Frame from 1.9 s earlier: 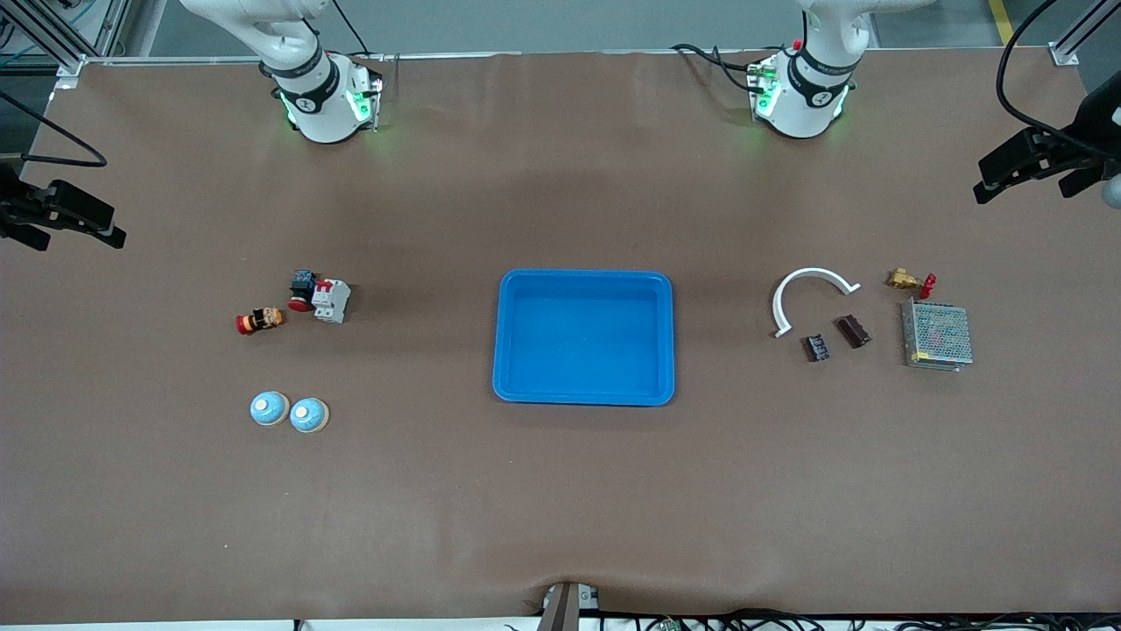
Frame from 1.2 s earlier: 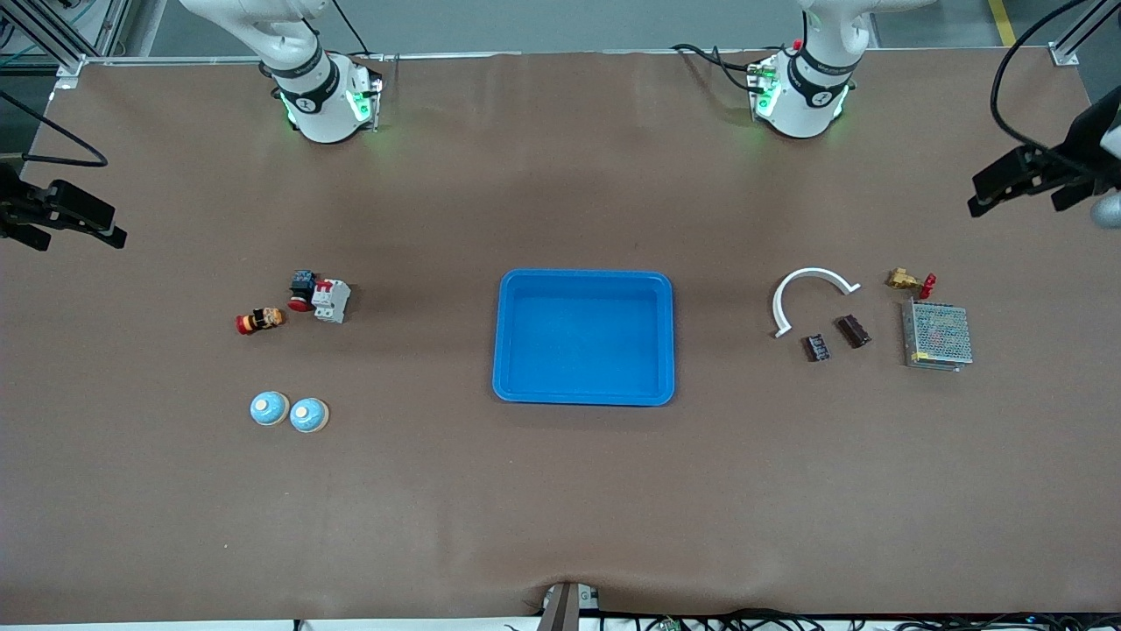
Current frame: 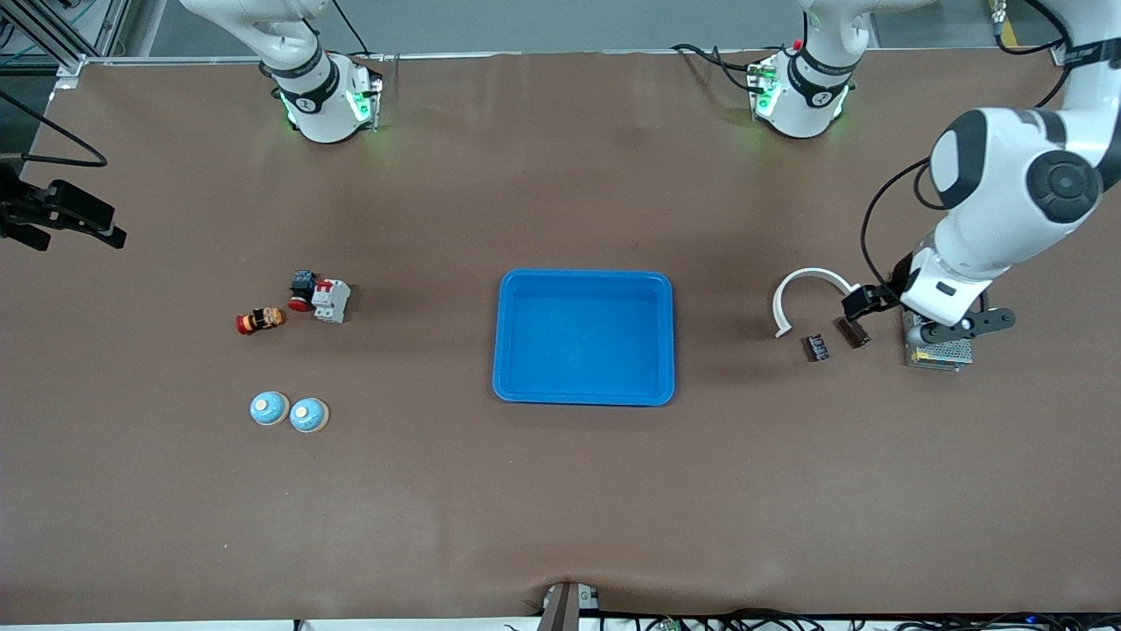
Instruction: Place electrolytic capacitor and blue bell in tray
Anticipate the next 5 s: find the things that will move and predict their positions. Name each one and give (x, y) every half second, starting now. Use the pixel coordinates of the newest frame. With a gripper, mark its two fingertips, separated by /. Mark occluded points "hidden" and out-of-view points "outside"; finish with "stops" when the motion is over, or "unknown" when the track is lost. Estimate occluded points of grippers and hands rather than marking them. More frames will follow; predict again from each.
black electrolytic capacitor: (816, 347) (816, 347) (816, 347) (816, 347) (816, 347) (818, 349) (820, 352) (722, 335) (684, 327) (646, 320) (634, 316)
robot's left gripper: (849, 318)/(901, 307) (816, 336)/(858, 323) (805, 344)/(836, 332) (807, 345)/(833, 335) (807, 345)/(825, 338) (810, 347)/(824, 342) (811, 353)/(826, 346) (713, 334)/(727, 325) (660, 323)/(673, 312) (632, 314)/(643, 303) (631, 313)/(641, 300)
robot's right gripper: (53, 245)/(123, 242) (53, 245)/(123, 242) (53, 245)/(123, 242) (53, 245)/(123, 242) (57, 246)/(127, 243) (63, 248)/(133, 245) (80, 251)/(148, 247) (113, 298)/(179, 292) (169, 356)/(229, 346) (195, 389)/(252, 380) (232, 401)/(285, 384)

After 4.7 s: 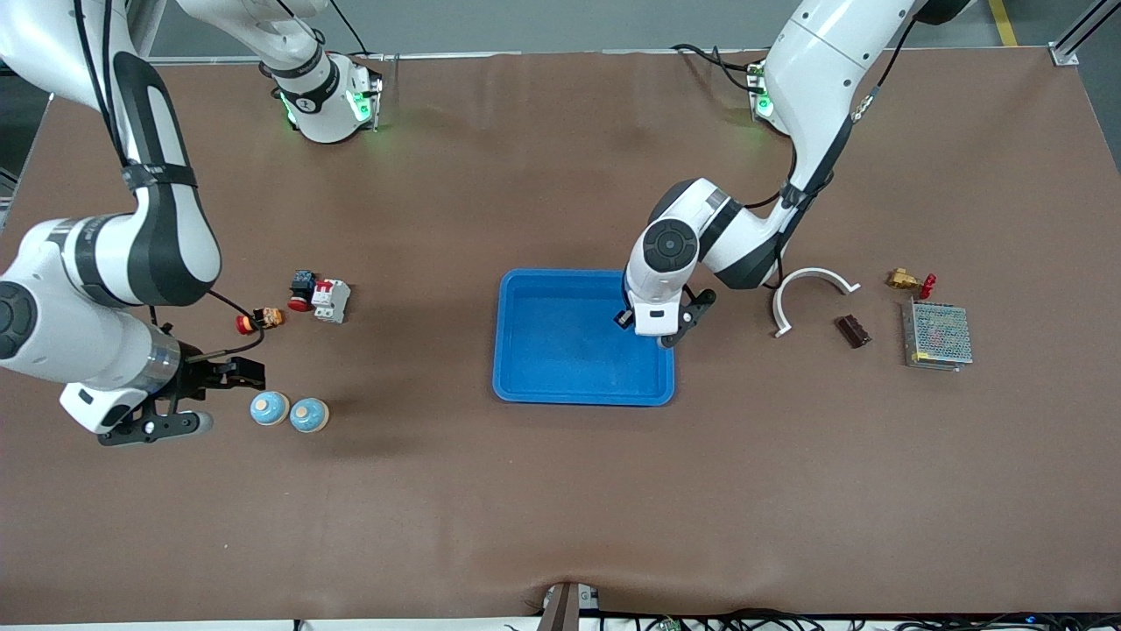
dark brown electrolytic capacitor: (853, 330) (853, 330) (853, 330) (853, 330) (853, 330) (853, 330) (853, 330) (853, 330) (853, 330) (853, 330) (811, 336)
robot's left gripper: (632, 314)/(643, 302) (630, 312)/(640, 300) (618, 326)/(641, 296) (641, 339)/(673, 303) (724, 354)/(760, 319) (836, 359)/(876, 329) (850, 357)/(887, 330) (850, 346)/(883, 321) (845, 341)/(872, 320) (847, 334)/(859, 326) (840, 347)/(852, 338)
robot's right gripper: (206, 394)/(262, 385) (238, 405)/(289, 380) (245, 420)/(286, 381) (254, 436)/(287, 394) (267, 432)/(296, 389) (277, 433)/(305, 390) (280, 438)/(307, 396) (287, 436)/(314, 394) (293, 435)/(319, 393) stops

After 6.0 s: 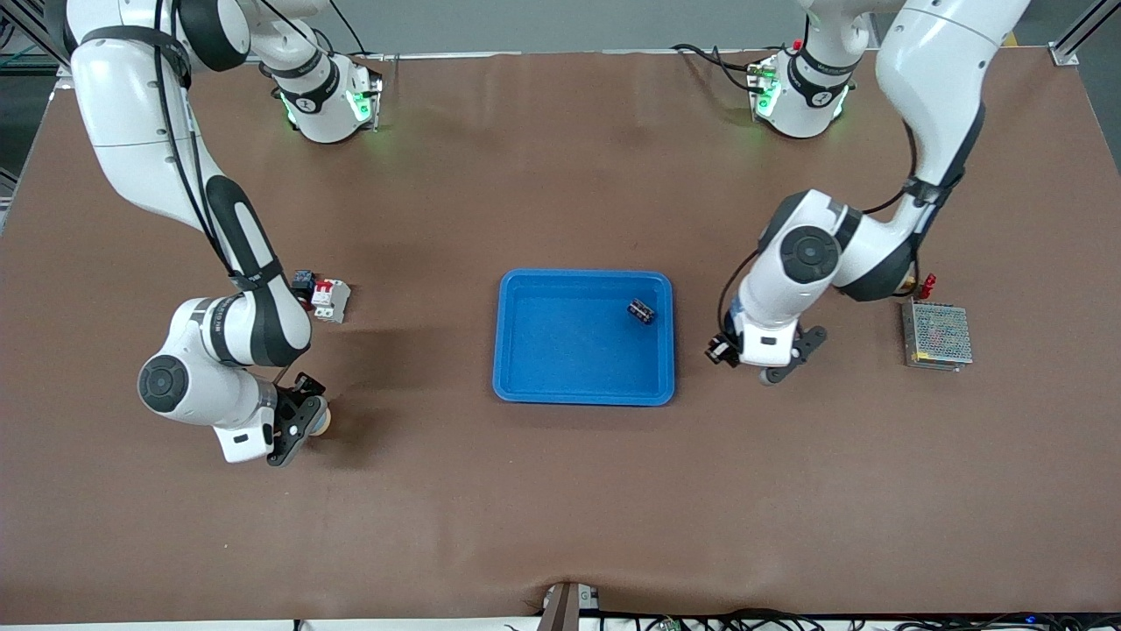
dark brown electrolytic capacitor: (722, 351) (656, 352) (633, 358) stops
blue bell: (312, 417) (321, 413) (365, 392) (436, 365) (497, 338) (533, 321) (541, 316) hidden hidden hidden hidden
robot's left gripper: (718, 356)/(730, 346) (649, 355)/(660, 345) (629, 357)/(640, 346) (632, 359)/(644, 347) (626, 372)/(657, 341) (650, 378)/(689, 347) (748, 387)/(797, 359) (847, 374)/(906, 348) (901, 340)/(969, 322) (963, 264)/(1037, 254) (955, 217)/(1029, 207)
robot's right gripper: (303, 433)/(322, 404) (308, 427)/(331, 401) (352, 403)/(379, 382) (421, 372)/(453, 359) (482, 344)/(515, 335) (513, 329)/(546, 322) (520, 330)/(551, 323) (527, 321)/(557, 314) stops

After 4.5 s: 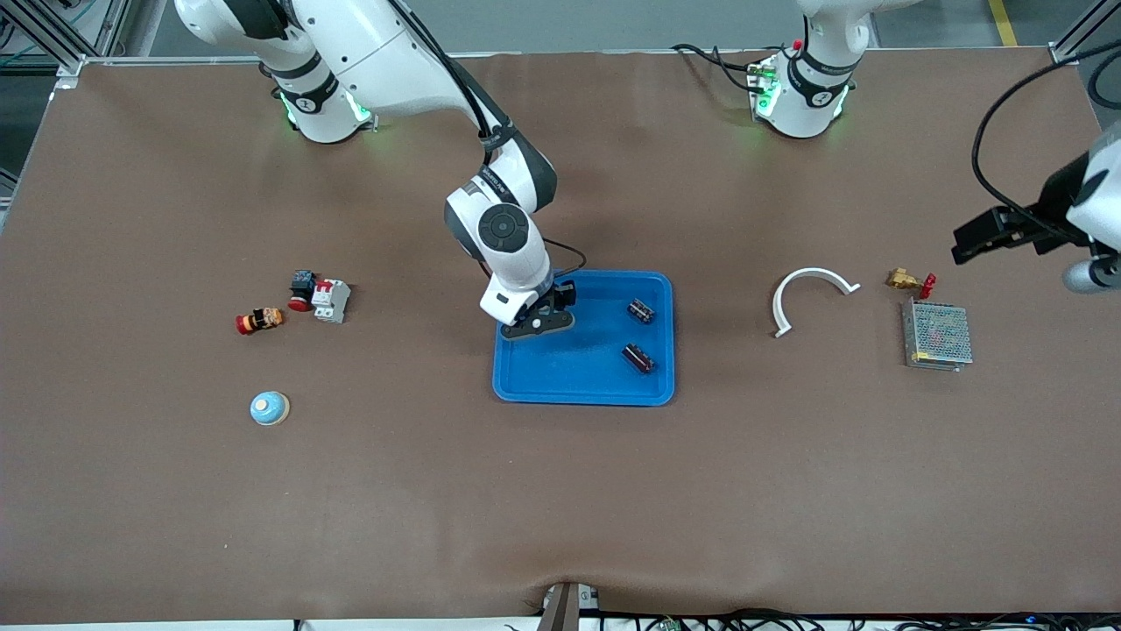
robot's left gripper: (959, 258)/(1034, 248) (955, 216)/(1029, 205) (950, 218)/(1024, 209) (941, 223)/(1014, 215) stops
robot's right gripper: (531, 316)/(560, 309) (524, 318)/(564, 309) (518, 317)/(562, 308) (466, 316)/(514, 303) (344, 366)/(391, 340) (265, 393)/(311, 362) (234, 418)/(274, 383) (239, 428)/(271, 388) (247, 429)/(275, 388) stops

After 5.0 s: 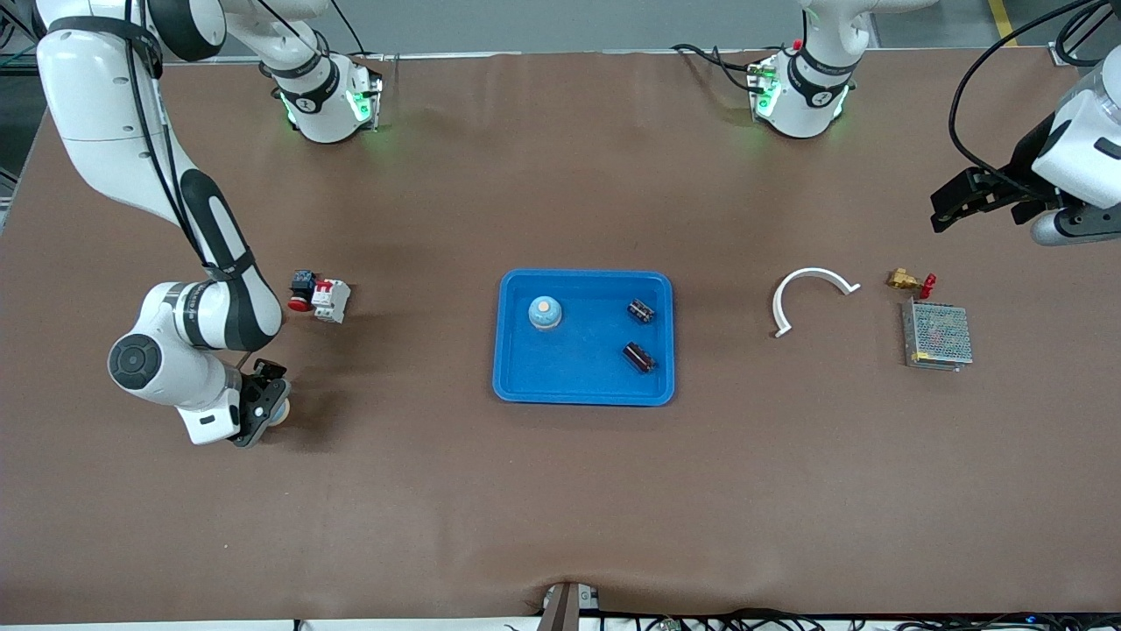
blue bell: (268, 408) (268, 408) (272, 410) (279, 413) (298, 413) (354, 397) (434, 367) (491, 348) (518, 348) (527, 349) (534, 351)
robot's left gripper: (938, 226)/(1012, 218) (938, 226)/(1012, 218) (938, 226)/(1012, 218) (937, 226)/(1011, 218) (937, 226)/(1011, 218) (935, 226)/(1008, 218) (935, 225)/(1007, 218) (939, 225)/(1011, 218) (939, 225)/(1012, 218) (943, 225)/(1016, 217) (962, 224)/(1036, 215)
robot's right gripper: (255, 427)/(282, 387) (256, 427)/(282, 389) (261, 424)/(281, 396) (264, 432)/(285, 404) (285, 424)/(310, 401) (334, 403)/(364, 387) (425, 361)/(459, 352) (475, 347)/(510, 343) (504, 347)/(537, 345) (509, 353)/(541, 352) (518, 352)/(549, 351)

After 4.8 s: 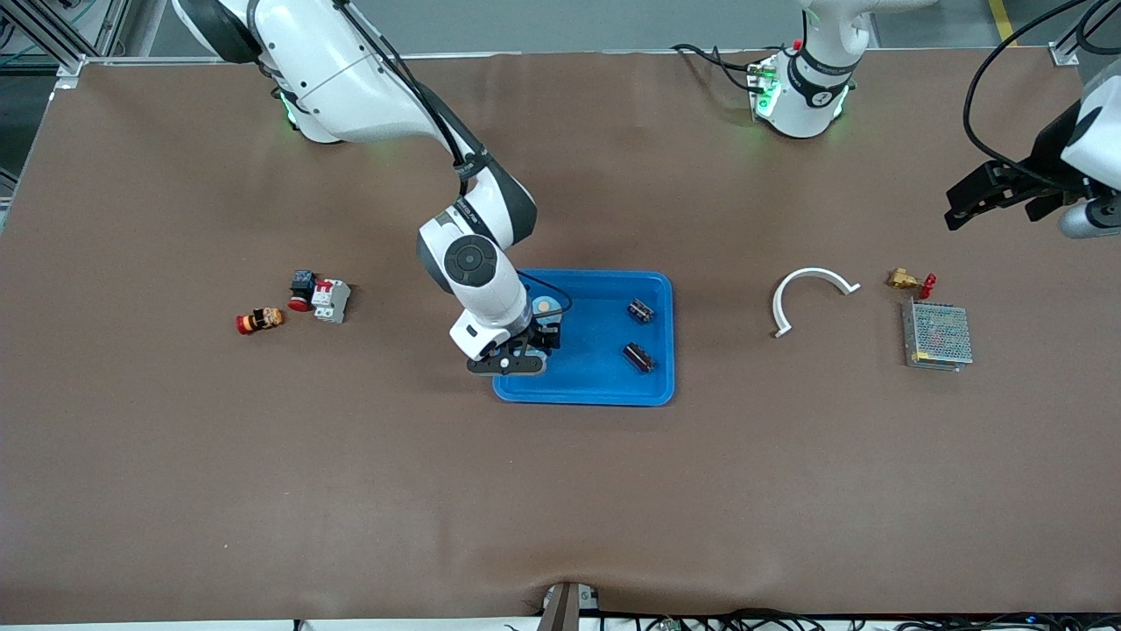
robot's right gripper: (516, 351)/(548, 350) (523, 353)/(554, 353) (525, 352)/(556, 352) (517, 353)/(562, 353) (510, 340)/(558, 340) (475, 287)/(529, 286) (399, 249)/(457, 242) (305, 233)/(367, 220) (204, 237)/(267, 224) (137, 238)/(205, 230) (99, 238)/(170, 234)

